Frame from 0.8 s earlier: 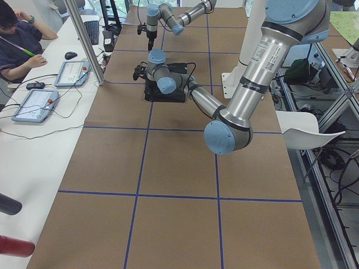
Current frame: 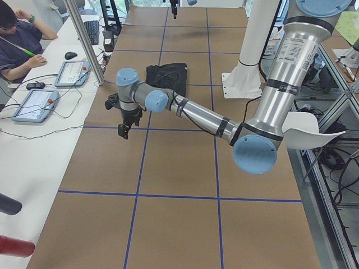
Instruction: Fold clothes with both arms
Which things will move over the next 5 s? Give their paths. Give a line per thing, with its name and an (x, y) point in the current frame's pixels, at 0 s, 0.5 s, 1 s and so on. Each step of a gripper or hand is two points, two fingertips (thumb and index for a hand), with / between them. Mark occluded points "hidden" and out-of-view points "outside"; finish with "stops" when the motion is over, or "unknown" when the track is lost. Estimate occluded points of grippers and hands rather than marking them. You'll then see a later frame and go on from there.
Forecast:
human hand on the left: (16, 17)/(13, 13) (15, 16)/(12, 12) (16, 16)/(13, 12) (16, 16)/(13, 12) (15, 16)/(12, 12) (15, 16)/(12, 12) (14, 17)/(10, 13) (12, 18)/(8, 15) (12, 19)/(8, 17) stops
robot's left gripper: (126, 138)/(137, 126) (129, 161)/(139, 146) (133, 177)/(142, 160) (152, 189)/(159, 170) (161, 196)/(167, 177) (162, 199)/(169, 179) (161, 197)/(168, 178) (160, 195)/(167, 175) stops
robot's right gripper: (174, 19)/(173, 14) (183, 5)/(182, 0) (185, 2)/outside stops

